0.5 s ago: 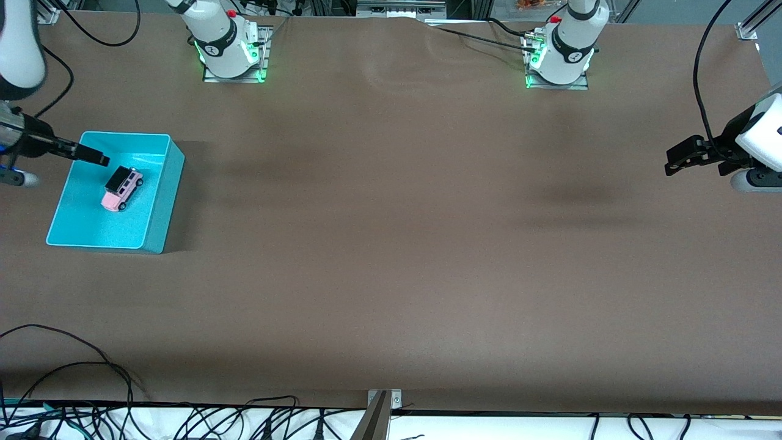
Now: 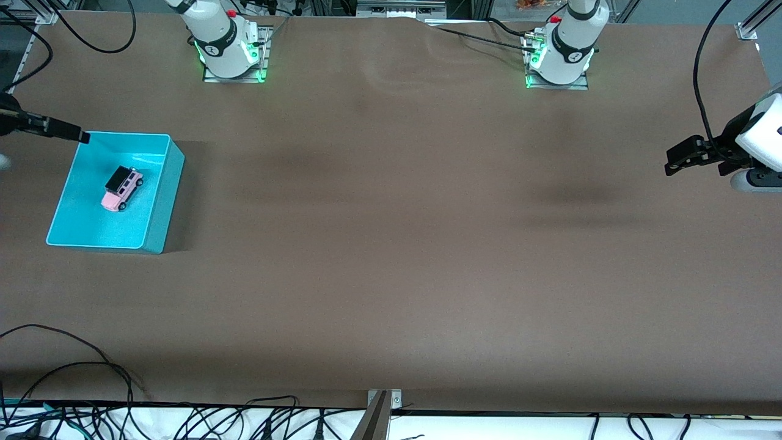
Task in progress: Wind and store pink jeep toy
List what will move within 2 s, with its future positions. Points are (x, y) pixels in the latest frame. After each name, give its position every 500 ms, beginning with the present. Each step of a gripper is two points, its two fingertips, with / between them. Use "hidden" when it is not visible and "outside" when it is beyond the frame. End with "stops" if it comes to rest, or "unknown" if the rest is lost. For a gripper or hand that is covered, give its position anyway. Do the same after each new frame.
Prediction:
robot's right gripper: (47, 131)/(86, 138) (23, 106)/(69, 111) (48, 112)/(97, 117) (44, 127)/(91, 135) (36, 121)/(84, 126)

